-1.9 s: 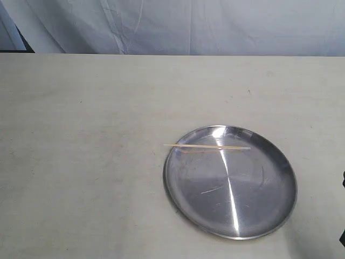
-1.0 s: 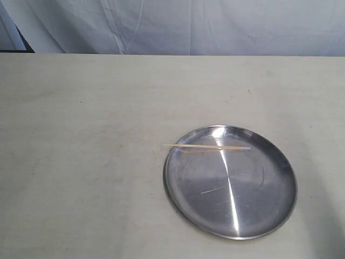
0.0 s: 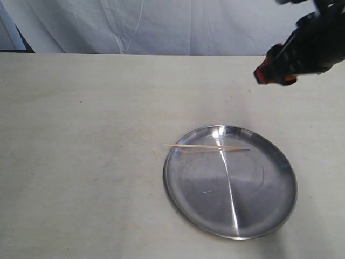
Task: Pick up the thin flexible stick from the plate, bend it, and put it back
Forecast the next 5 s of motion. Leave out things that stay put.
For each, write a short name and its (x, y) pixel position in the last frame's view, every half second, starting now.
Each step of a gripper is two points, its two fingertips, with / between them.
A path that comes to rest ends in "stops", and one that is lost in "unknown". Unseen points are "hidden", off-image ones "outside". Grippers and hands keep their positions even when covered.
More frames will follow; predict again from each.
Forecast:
thin yellow flexible stick: (207, 146) (207, 146) (207, 146) (207, 146) (208, 143) (212, 137) (209, 126) (192, 117) (165, 114) (117, 112) (98, 115)
robot's left gripper: outside outside outside outside outside outside outside outside (63, 74)/(57, 40) (86, 76)/(85, 41) (92, 75)/(93, 59)
robot's right gripper: (256, 79)/(281, 65) (213, 150)/(225, 128) (212, 160)/(223, 139) (212, 155)/(221, 138) (216, 151)/(219, 144) (218, 148)/(219, 146) (211, 130)/(212, 128) (198, 130)/(199, 129) (178, 128)/(179, 127) (129, 136)/(131, 134) (104, 132)/(106, 131)

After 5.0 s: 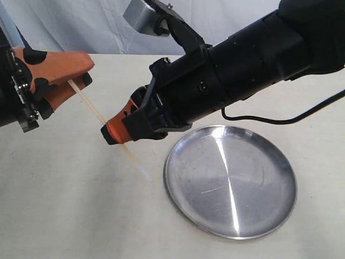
thin yellow flexible stick: (98, 115) (98, 114) (98, 112) (98, 111) (98, 110) (98, 108) (96, 102) (93, 91) (97, 79) (102, 74) (109, 79)
robot's left gripper: (92, 75)/(93, 59) (94, 70)/(94, 69) (94, 71)/(94, 69) (93, 69)/(93, 68) (93, 67)/(93, 66) (95, 70)/(96, 69) (101, 64)/(101, 63) (98, 61)/(99, 60) (107, 76)/(108, 76) (107, 86)/(108, 86) (108, 75)/(109, 75)
robot's right gripper: (104, 132)/(106, 131) (104, 132)/(108, 130) (105, 148)/(128, 128) (110, 149)/(132, 127) (110, 158)/(132, 133) (112, 159)/(113, 158) (99, 154)/(101, 153) (89, 144)/(90, 144) (89, 108)/(90, 108) (85, 99)/(86, 99) (96, 110)/(98, 110)

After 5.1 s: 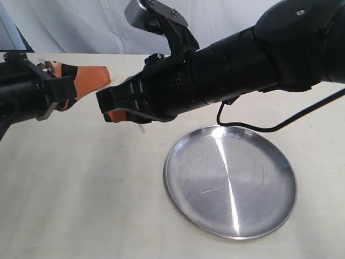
thin yellow flexible stick: (111, 80) (114, 94) (121, 107) (131, 120) hidden hidden hidden hidden hidden hidden hidden
robot's left gripper: (111, 77)/(112, 77) (113, 77)/(114, 77) (123, 90)/(124, 90) (137, 105)/(138, 104) (165, 101)/(166, 100) (176, 98)/(176, 97) (177, 76)/(178, 75) (176, 62)/(176, 61) (174, 58)/(174, 56) (173, 56)/(173, 54) (177, 67)/(177, 65)
robot's right gripper: (100, 113)/(101, 113) (107, 141)/(108, 140) (111, 152)/(111, 151) (125, 158)/(125, 157) (129, 155)/(129, 153) (132, 139)/(132, 138) (133, 120)/(133, 119) (146, 110)/(146, 109) (158, 98)/(158, 96) (160, 90)/(160, 89) (157, 92)/(157, 90)

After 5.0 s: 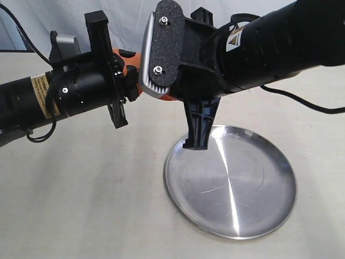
thin yellow flexible stick: hidden (152, 65) (200, 88) hidden hidden (205, 185) stops
robot's left gripper: (177, 67)/(177, 65) (155, 77)/(156, 49) (119, 84)/(123, 60) (121, 89)/(127, 66) (122, 91)/(128, 69) (120, 82)/(121, 82) (31, 31)/(31, 31) stops
robot's right gripper: (157, 92)/(157, 90) (156, 100)/(156, 99) (208, 115)/(208, 114) (236, 172)/(237, 171) (236, 205)/(249, 188) (240, 132)/(240, 132) (273, 130)/(274, 130) (298, 124)/(298, 124) outside outside outside

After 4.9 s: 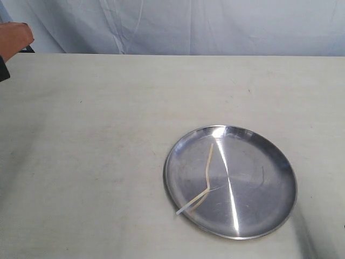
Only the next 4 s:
robot's left gripper: (29, 29)/(29, 29) (29, 29)/(29, 29) (29, 29)/(29, 29) (22, 27)/(22, 27) outside outside outside outside outside

